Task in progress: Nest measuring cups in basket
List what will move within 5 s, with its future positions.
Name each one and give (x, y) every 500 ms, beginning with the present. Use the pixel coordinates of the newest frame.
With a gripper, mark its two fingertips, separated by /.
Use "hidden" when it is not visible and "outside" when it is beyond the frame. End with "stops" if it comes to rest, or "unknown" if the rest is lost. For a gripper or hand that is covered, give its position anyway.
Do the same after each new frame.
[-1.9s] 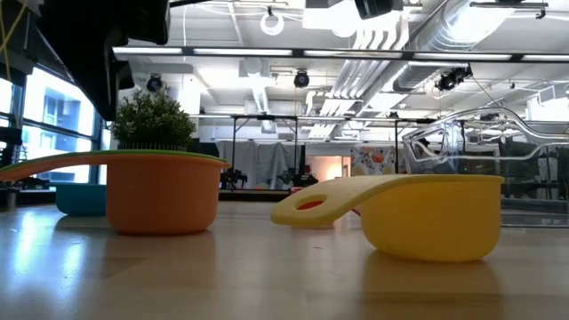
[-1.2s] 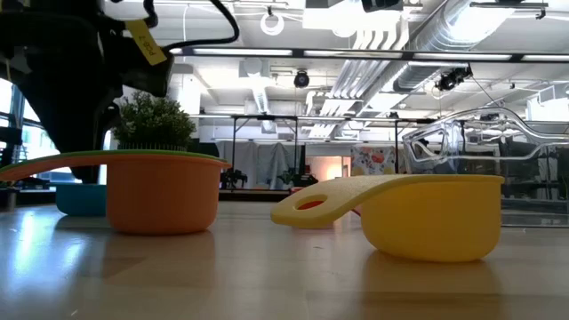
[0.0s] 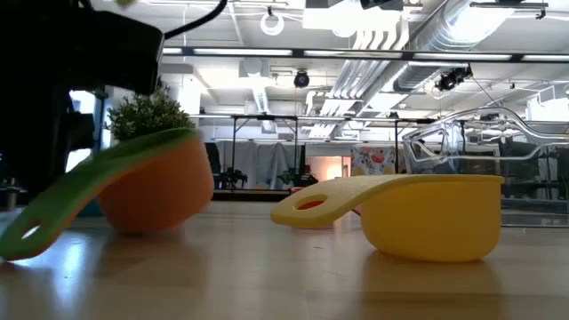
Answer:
orange measuring cup: (140, 189) (166, 188) (162, 190) stops
green measuring cup: (124, 184) (167, 179) (163, 180) stops
dark purple measuring cup: hidden hidden hidden hidden (325, 3) (303, 39) (276, 84) (267, 97) (284, 60) (294, 38) (295, 38)
robot's left gripper: (52, 204)/(44, 190) (68, 166)/(57, 145) (94, 55)/(87, 25) outside outside outside outside (209, 38)/(218, 20) (223, 121)/(235, 110) (213, 175)/(227, 168) (215, 184)/(229, 176)
robot's right gripper: outside outside outside outside outside outside (253, 82)/(253, 82) (272, 98)/(272, 98) (294, 52)/(294, 52) (297, 43)/(297, 43) (298, 44)/(298, 44)

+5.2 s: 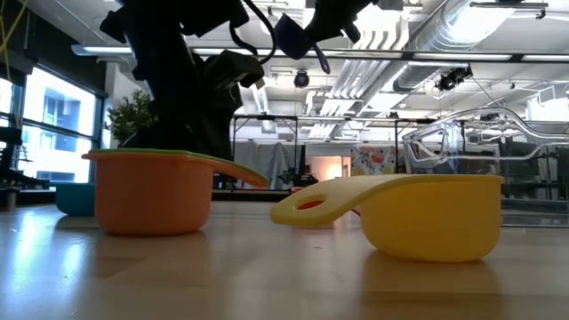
orange measuring cup: (162, 190) (160, 190) (151, 189) (150, 189) (145, 189) stops
green measuring cup: (163, 180) (161, 179) (152, 179) (151, 179) (147, 179) stops
robot's left gripper: (213, 184)/(227, 176) (225, 176)/(238, 166) (227, 169)/(240, 157) (221, 175)/(233, 166) (215, 191)/(227, 182) (226, 183)/(239, 171) (248, 131)/(260, 116) (239, 19)/(246, 1) outside outside outside
robot's right gripper: (298, 44)/(298, 44) (298, 44)/(298, 44) (298, 44)/(298, 44) (298, 45)/(298, 45) (298, 45)/(298, 45) (298, 45)/(298, 45) (298, 36)/(298, 36) outside outside outside outside

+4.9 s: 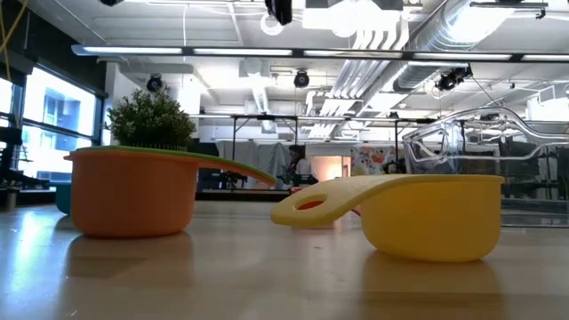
orange measuring cup: (142, 189) (142, 189) (142, 189) (142, 189) (142, 189) (142, 189) (143, 190) (152, 190) (194, 192) (210, 193) (212, 193)
green measuring cup: (144, 179) (144, 179) (144, 179) (144, 179) (144, 179) (144, 179) (144, 179) (154, 180) (195, 180) (211, 181) (212, 181)
dark purple measuring cup: hidden (197, 18) (183, 53) (202, 78) (236, 93) (241, 97) (246, 103) (252, 101) (255, 87) (259, 84) (254, 27)
robot's left gripper: outside outside outside (163, 0)/outside (128, 37)/(135, 21) (93, 98)/(103, 87) (70, 152)/(81, 146) (70, 182)/(83, 177) (127, 193)/(142, 185) (153, 156)/(167, 145) (177, 39)/(186, 21)
robot's right gripper: outside (201, 45)/(201, 45) (188, 84)/(188, 84) (209, 104)/(209, 105) (244, 110)/(244, 110) (250, 112)/(250, 112) (253, 117)/(253, 117) (260, 110)/(260, 110) (262, 97)/(262, 98) (267, 98)/(267, 98) (253, 40)/(253, 40)

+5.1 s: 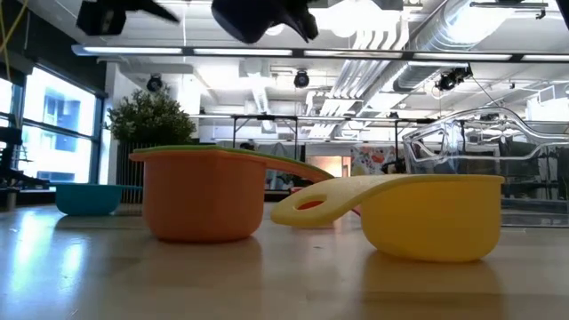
dark purple measuring cup: (252, 13) (242, 40) (232, 67) (226, 86) (222, 101) (226, 116) (224, 136) (221, 156) (220, 172) stops
robot's left gripper: (180, 18)/outside outside outside outside outside outside outside outside outside outside outside
robot's right gripper: (249, 28)/(249, 28) (223, 25)/(223, 25) (217, 63)/(217, 63) (211, 100)/(211, 100) (203, 112)/(203, 113) (210, 127)/(210, 127) (210, 125)/(207, 129) (228, 82)/(227, 89) (245, 16)/(250, 29) outside/(300, 3) outside

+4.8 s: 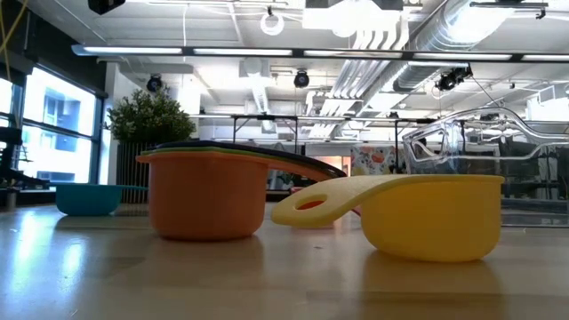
yellow measuring cup: (409, 213) (409, 213) (409, 213) (409, 213) (409, 213) (458, 196) (423, 153) (333, 92) (271, 49) (244, 41) (232, 71)
robot's right gripper: outside (376, 3)/(398, 13) (416, 64)/(445, 70) (472, 144)/(508, 145) (470, 204)/(502, 203) (493, 199)/(495, 199) (448, 93)/(449, 93) (322, 78)/(322, 79) (254, 55)/(254, 55) (218, 43)/(218, 43) (203, 71)/(203, 71)

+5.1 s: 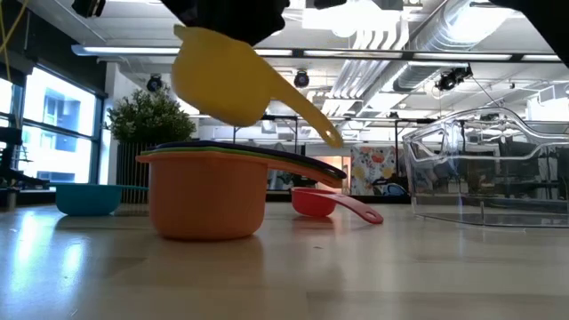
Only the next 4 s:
yellow measuring cup: (232, 81) (223, 110) (228, 116) (226, 130) (222, 150) (222, 150) (222, 152) (220, 164) (220, 164)
robot's left gripper: outside outside outside outside (168, 2)/outside (168, 2)/outside (168, 2)/outside (168, 2)/outside (153, 20)/(159, 6)
robot's right gripper: (202, 77)/(202, 77) (196, 103)/(196, 103) (202, 114)/(202, 114) (201, 118)/(198, 118) (205, 118)/(196, 119) (210, 115)/(202, 117) (211, 128)/(203, 130) (224, 122)/(218, 123) (244, 76)/(245, 80)

